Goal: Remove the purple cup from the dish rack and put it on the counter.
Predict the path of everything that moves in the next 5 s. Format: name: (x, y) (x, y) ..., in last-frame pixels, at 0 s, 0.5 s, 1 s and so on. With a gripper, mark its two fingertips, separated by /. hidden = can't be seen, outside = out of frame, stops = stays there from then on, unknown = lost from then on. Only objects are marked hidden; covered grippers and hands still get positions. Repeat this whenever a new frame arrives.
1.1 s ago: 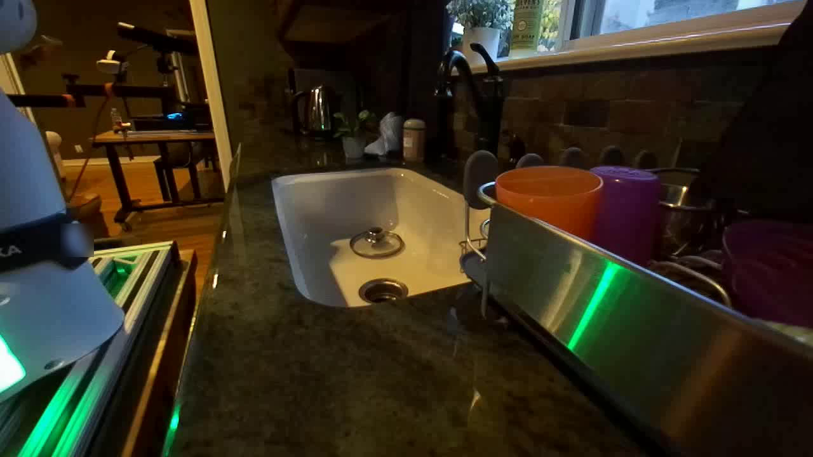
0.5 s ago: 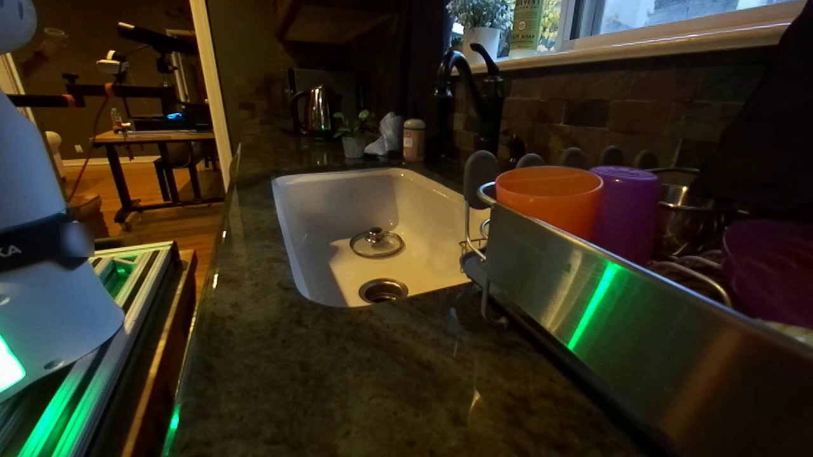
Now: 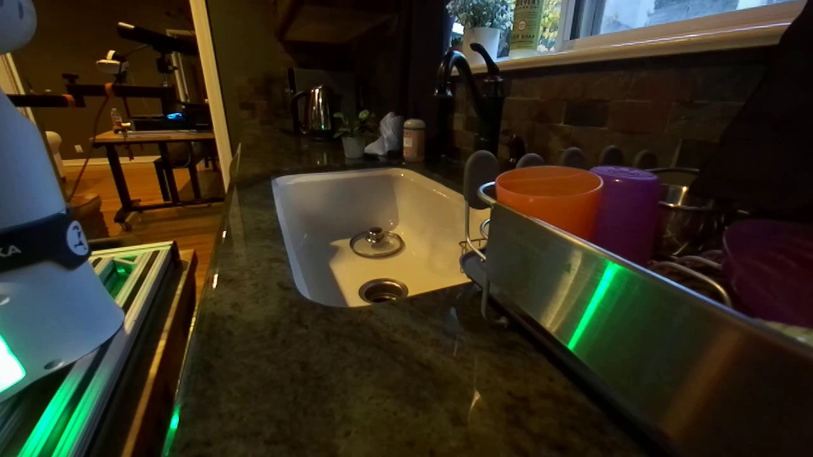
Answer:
purple plastic cup: (624, 225) (624, 225) (624, 225) (624, 225) (624, 225) (624, 225) (624, 225) (624, 225) (624, 225) (625, 216) (633, 170)
black robot gripper: outside outside outside outside (481, 67)/(579, 67) (523, 86)/(642, 88) (566, 110)/(700, 111) (591, 138)/(711, 149) (582, 172)/(693, 187) (586, 181)/(681, 194) (595, 132)/(689, 140)

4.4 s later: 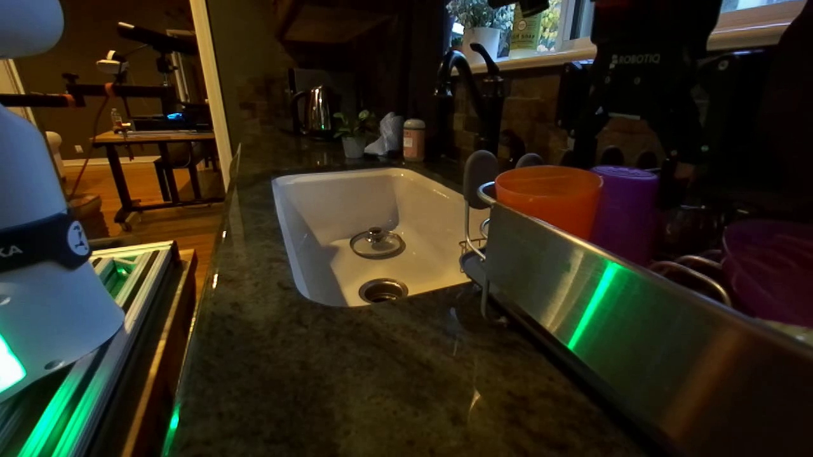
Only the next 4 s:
purple plastic cup: (624, 225) (631, 179) (639, 134) (620, 59) (466, 81) (392, 194) (363, 277) (337, 358) (311, 439)
black robot gripper: (584, 190)/(680, 204) (593, 141)/(687, 151) (602, 92)/(695, 98) outside (460, 34)/(481, 36) (410, 135)/(365, 159) (418, 181)/(336, 243) (430, 223)/(313, 324) (442, 264)/(291, 405)

